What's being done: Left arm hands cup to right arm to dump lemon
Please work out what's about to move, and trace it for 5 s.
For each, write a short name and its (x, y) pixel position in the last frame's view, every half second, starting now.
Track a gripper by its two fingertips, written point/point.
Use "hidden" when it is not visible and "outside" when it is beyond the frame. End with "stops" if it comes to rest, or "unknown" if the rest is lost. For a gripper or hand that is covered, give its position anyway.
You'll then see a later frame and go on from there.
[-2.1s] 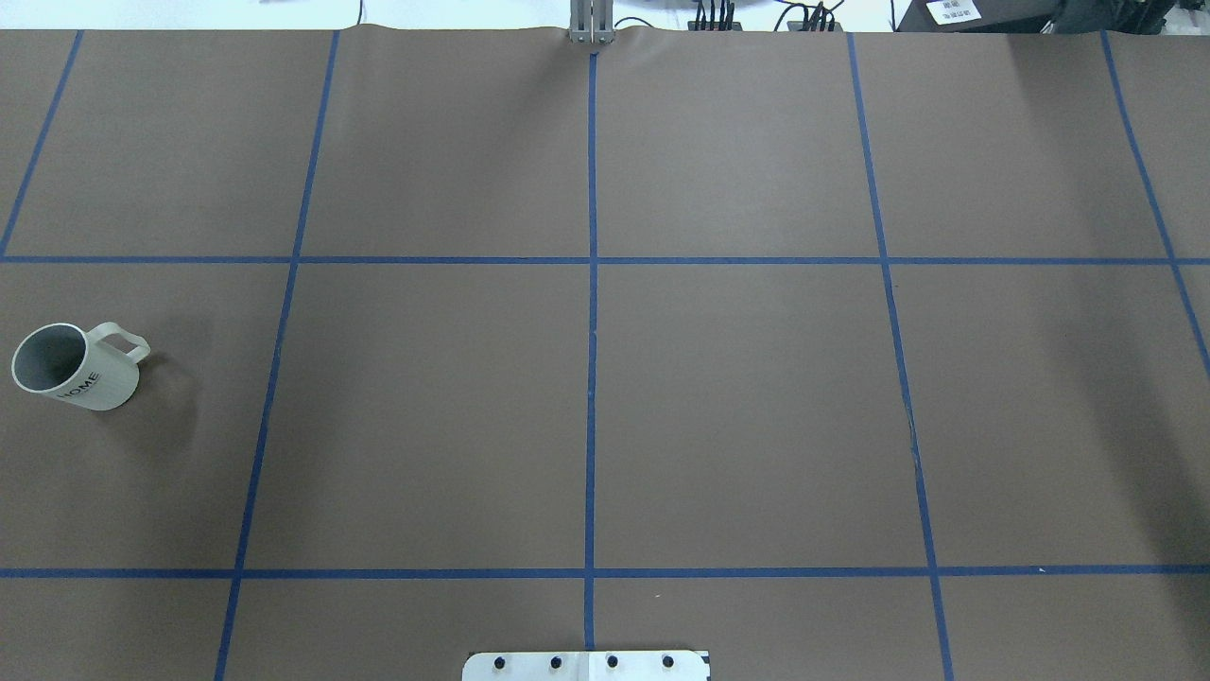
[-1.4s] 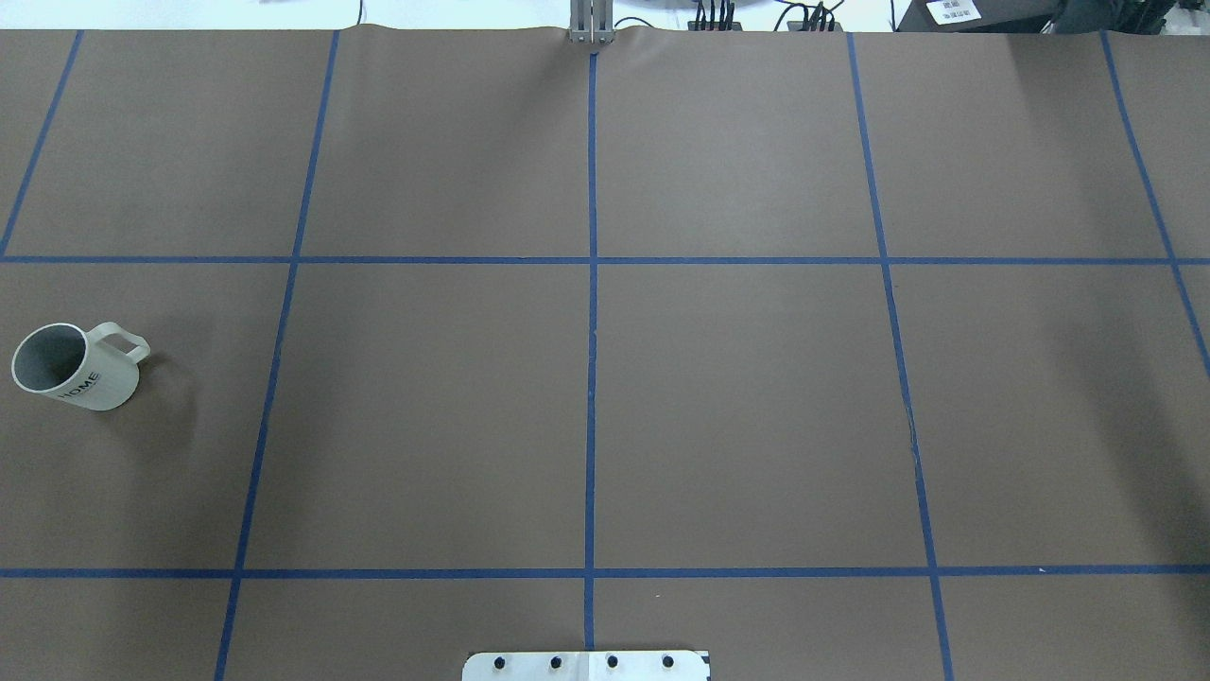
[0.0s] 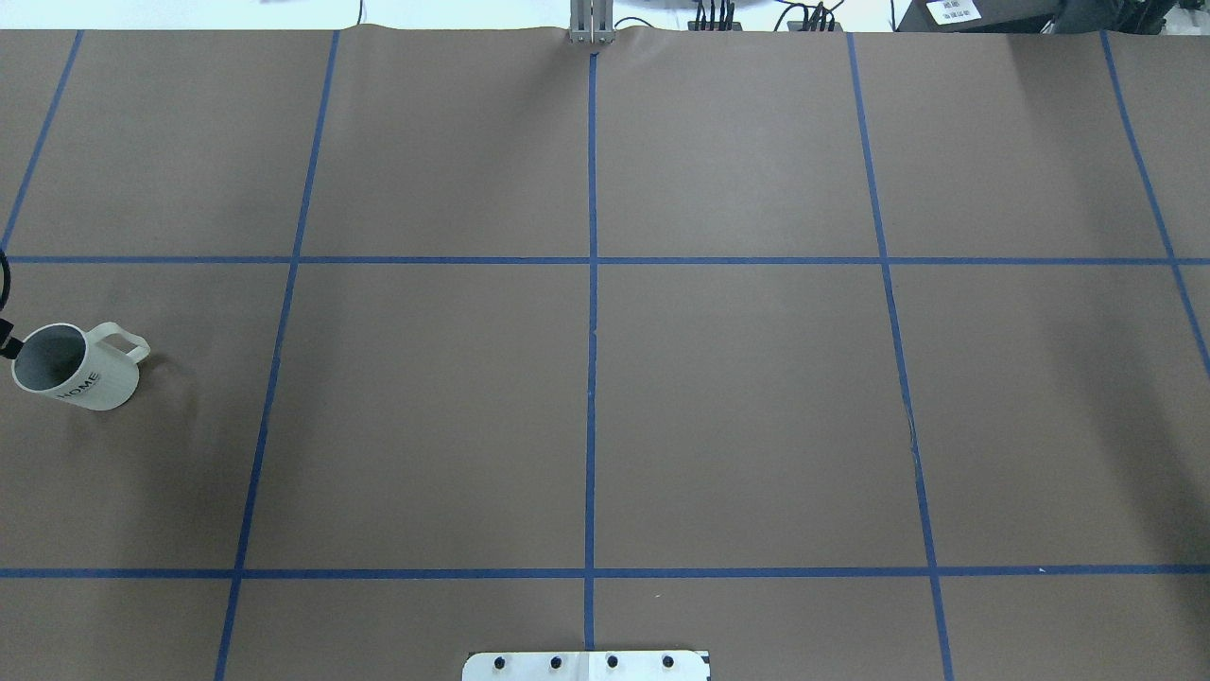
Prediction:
white HOME mug: (79, 365) (79, 365) (81, 365) (132, 347) (243, 306) (440, 284) (593, 247) (676, 216) (704, 208) (716, 211) (724, 213)
yellow-green lemon: hidden hidden hidden hidden hidden hidden (631, 229) (679, 206) (708, 197) (720, 200) (728, 202)
robot's left gripper: outside/(16, 356) outside/(34, 367) (12, 366)/(55, 375) (66, 356)/(70, 356) (175, 314)/(179, 313) (409, 305)/(412, 304) (557, 270)/(561, 268) (655, 235)/(658, 232) (686, 228)/(688, 225) (702, 237)/(704, 234) (708, 237)/(710, 234)
robot's right gripper: outside outside outside outside (1188, 343)/outside (1008, 316)/(1063, 304) (924, 274)/(980, 255) (857, 284)/(919, 255) (773, 328)/(842, 295) (717, 342)/(790, 314) (710, 326)/(786, 303)

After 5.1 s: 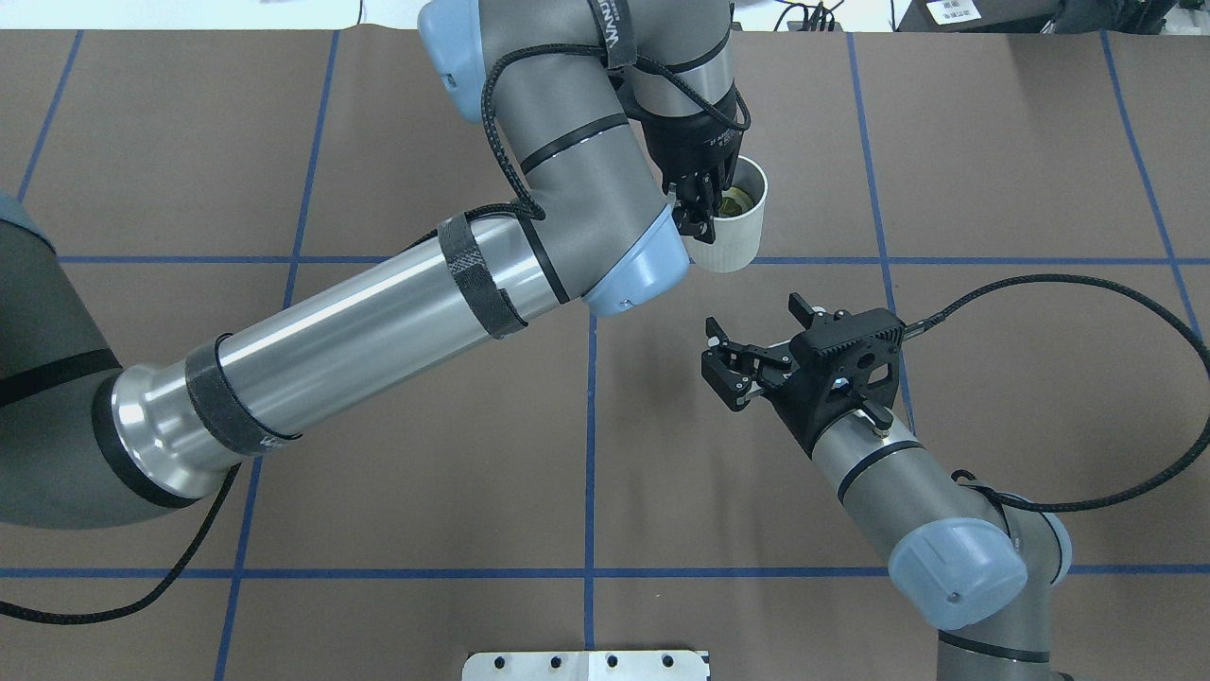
white HOME mug: (726, 214) (736, 233) (754, 260) (766, 276) (773, 284) (778, 287) (777, 289) (774, 291) (835, 286) (960, 279) (1180, 274)
yellow-green lemon: (730, 202) (741, 222) (757, 251) (770, 269) (777, 278) (782, 283) (779, 286) (773, 290) (833, 287) (915, 282) hidden
robot's left gripper: (708, 239)/(709, 236) (718, 258)/(720, 255) (733, 286)/(735, 283) (746, 302)/(748, 299) (752, 311)/(754, 308) (757, 318)/(759, 315) (757, 320)/(760, 316) (755, 327)/(783, 284) (715, 262)/(766, 182) (649, 249)/(697, 171) (645, 249)/(692, 172)
robot's right gripper: (712, 323)/(789, 300) (721, 312)/(799, 291) (726, 310)/(804, 290) (726, 310)/(804, 290) (725, 310)/(803, 290) (725, 311)/(803, 291) (727, 310)/(798, 291) (725, 314)/(795, 296) (740, 317)/(808, 300) (913, 295)/(978, 285) (1174, 298)/outside

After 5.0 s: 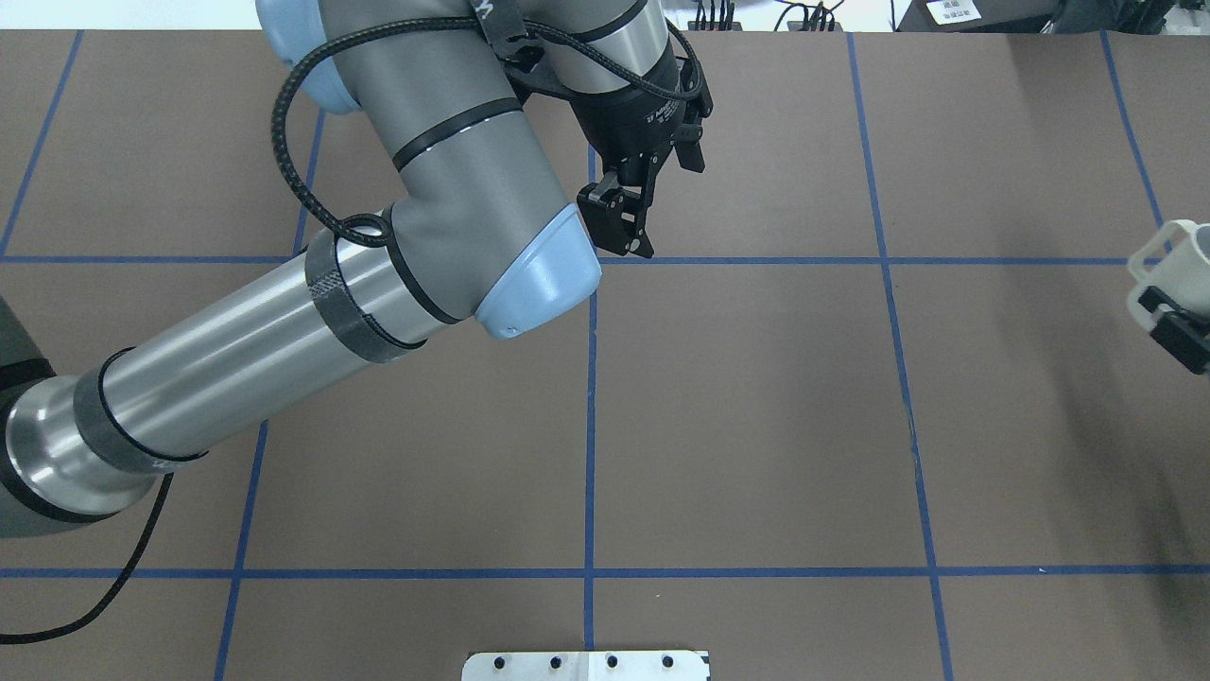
robot's right gripper: (1161, 295)/outside outside outside outside outside outside outside outside outside outside outside

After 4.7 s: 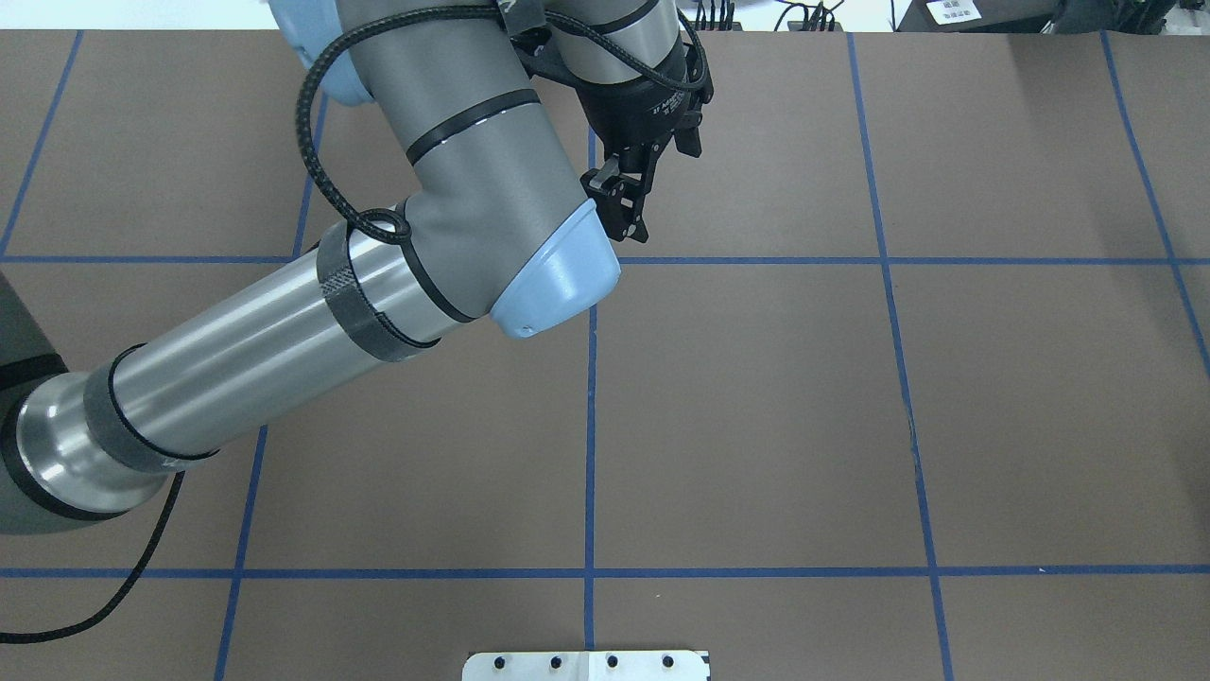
white HOME mug: hidden (1204, 208) (1089, 186) (972, 183) (877, 207) (781, 231) (734, 246) stops
robot's left gripper: (640, 234)/(689, 157) (636, 235)/(688, 160) (635, 230)/(692, 158) (644, 215)/(701, 146) (655, 204)/(721, 140) (644, 227)/(712, 170) (663, 261)/(726, 210) (676, 276)/(732, 232) (682, 278)/(727, 244) (691, 275)/(720, 252) (702, 266)/(707, 262)
robot's right gripper: outside outside (1093, 152)/(1106, 199) (862, 186)/(912, 210) (723, 228)/(790, 236) (703, 244)/(775, 247) (688, 254)/(761, 257) stops

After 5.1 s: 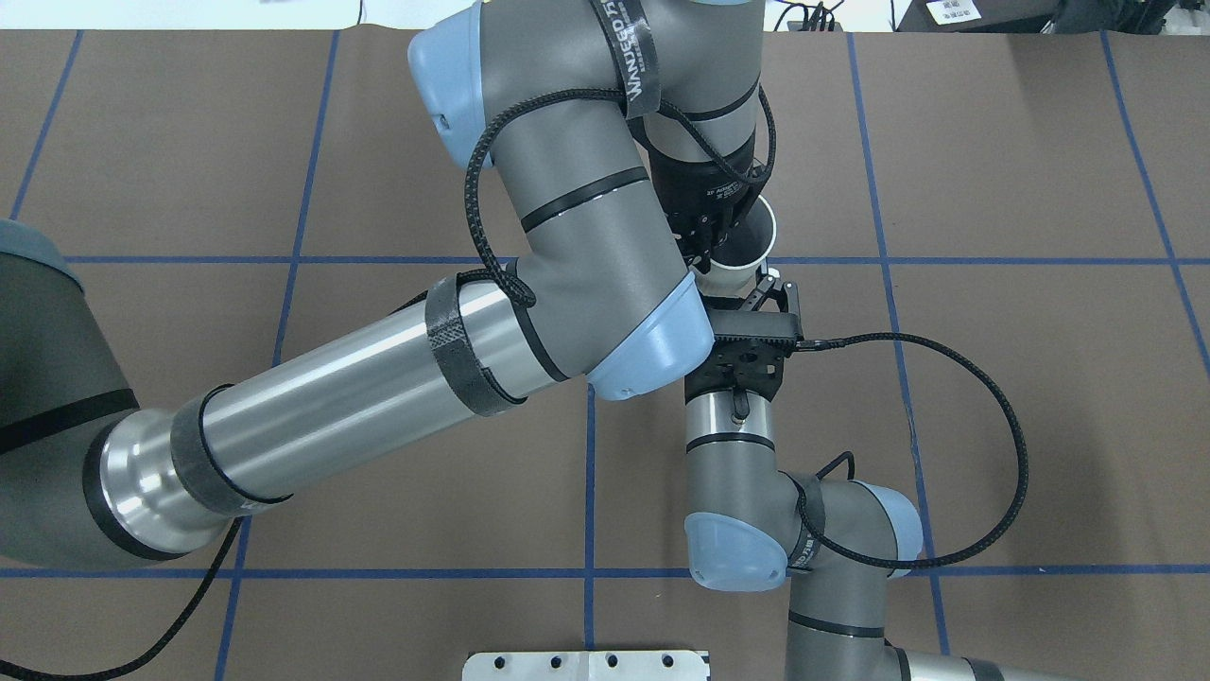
white HOME mug: (732, 244) (747, 242) (717, 225) (556, 242) (359, 278) (200, 298) (123, 307) (99, 324) (96, 337) stops
robot's left gripper: (705, 265)/(708, 262) (717, 261)/(721, 258) (703, 244)/(707, 240) (524, 265)/(528, 263) (311, 294)/(315, 293) (151, 307)/(155, 306) (63, 308)/(67, 308) (39, 328)/(43, 328) (32, 336)/(49, 335) outside/(47, 323) outside
robot's right gripper: (683, 247)/(756, 251) (678, 270)/(758, 273) (687, 295)/(762, 294) (768, 303)/(841, 289) (886, 250)/(955, 234) (1098, 206)/(1168, 186) (1208, 231)/outside (1208, 263)/outside outside outside outside

